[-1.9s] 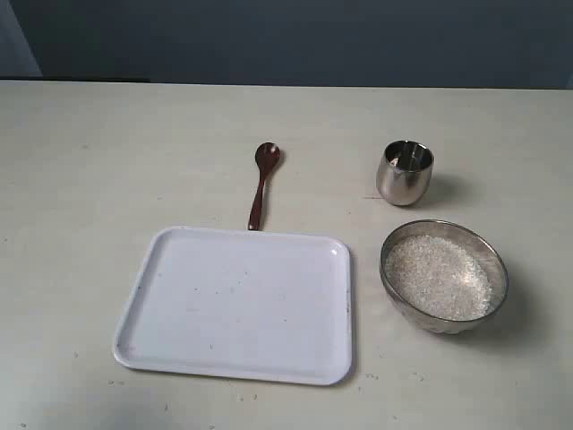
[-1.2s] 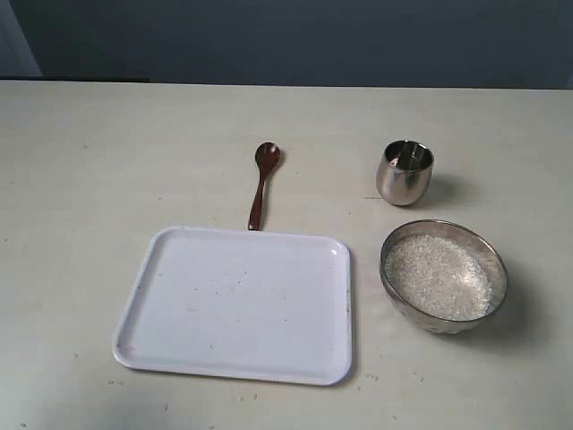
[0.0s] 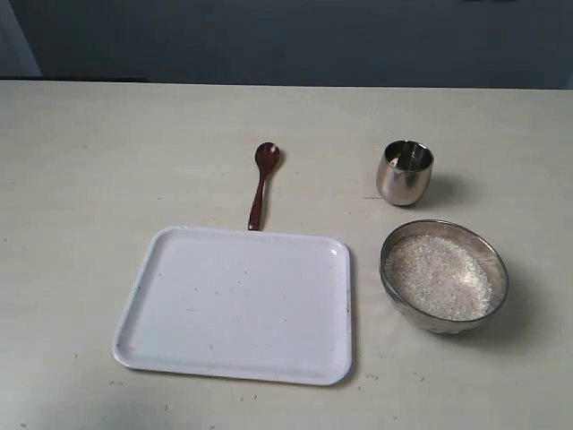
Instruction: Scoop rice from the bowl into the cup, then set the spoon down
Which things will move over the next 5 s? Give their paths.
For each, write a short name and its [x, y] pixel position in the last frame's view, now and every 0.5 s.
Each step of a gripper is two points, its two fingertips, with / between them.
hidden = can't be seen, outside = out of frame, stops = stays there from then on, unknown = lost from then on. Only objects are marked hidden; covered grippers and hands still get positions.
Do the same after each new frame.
red-brown wooden spoon: [262, 183] [262, 183] [262, 183] [262, 183] [259, 183] [255, 155] [251, 83] [312, 58] [488, 168] [497, 167] [494, 204]
robot's right gripper: outside [265, 157]/[265, 157] [237, 171]/[262, 163] [247, 201]/[273, 193] [244, 214]/[270, 208] [247, 215]/[259, 211] [259, 142]/[269, 134] [322, 96]/[334, 86] [518, 205]/[530, 190] [531, 203]/[543, 188] [534, 240]/[542, 223]

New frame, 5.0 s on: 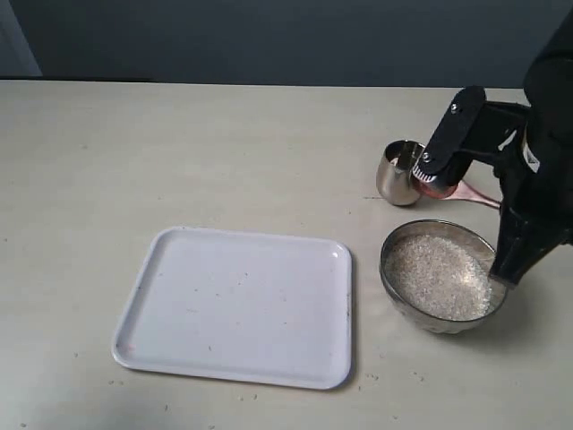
red-brown wooden spoon: [494, 204] [454, 257] [455, 294] [482, 284] [519, 249] [506, 266] [478, 262] [471, 267] [476, 279] [475, 288] [465, 295]
robot's right gripper: [534, 240]/[542, 223] [484, 296]/[494, 282] [485, 358]/[499, 346] [514, 328]/[528, 314] outside outside [527, 265]/[526, 246] [525, 261]/[523, 242] [534, 271]/[530, 253] [533, 283]/[529, 264] [517, 297]/[514, 278]

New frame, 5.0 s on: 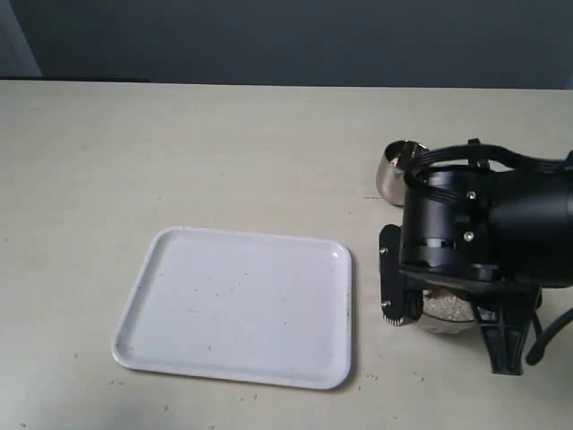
red-brown wooden spoon: [465, 295] [466, 300] [479, 294] [484, 293] [474, 297] [477, 282] [476, 250] [466, 206] [454, 170] [466, 159] [469, 152]
robot's right gripper: [517, 297]/[514, 278] [520, 328]/[521, 309] [529, 328]/[532, 309] [533, 330]/[541, 314] [501, 339]/[510, 324] [508, 324]/[520, 310] [498, 292]/[510, 280] [492, 249]/[506, 239] [469, 202]/[481, 193] [492, 187]/[502, 176] [494, 182]/[504, 171]

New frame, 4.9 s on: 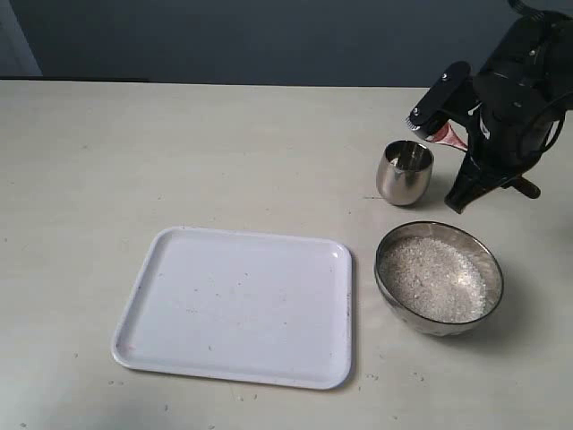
red-brown wooden spoon: [470, 151] [466, 153] [462, 156] [457, 158] [457, 156] [458, 150] [460, 146] [463, 148] [456, 153] [430, 164] [405, 175]
robot's right gripper: [493, 182]/[503, 170] [501, 198]/[510, 186] [489, 194]/[499, 182] [480, 186]/[489, 173] [480, 182]/[489, 170] [483, 175]/[491, 162] [489, 169]/[497, 155] [499, 175]/[506, 161] [504, 162]/[511, 149] [509, 160]/[516, 146] [477, 173]/[486, 160]

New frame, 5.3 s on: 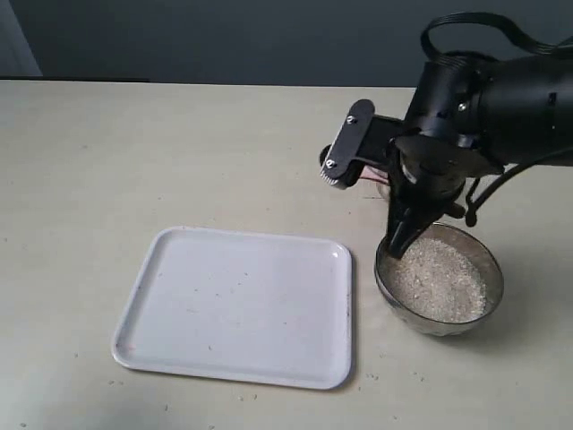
red-brown wooden spoon: [390, 182] [293, 202] [259, 236] [260, 260] [266, 273] [277, 272] stops
robot's right gripper: [415, 208]/[421, 194] [304, 233]/[310, 219] [286, 271]/[294, 258] [282, 295]/[290, 282] [283, 309]/[292, 296] [277, 319]/[298, 290] [299, 255]/[327, 224] [391, 182]/[430, 151] [397, 191]/[437, 162] outside outside

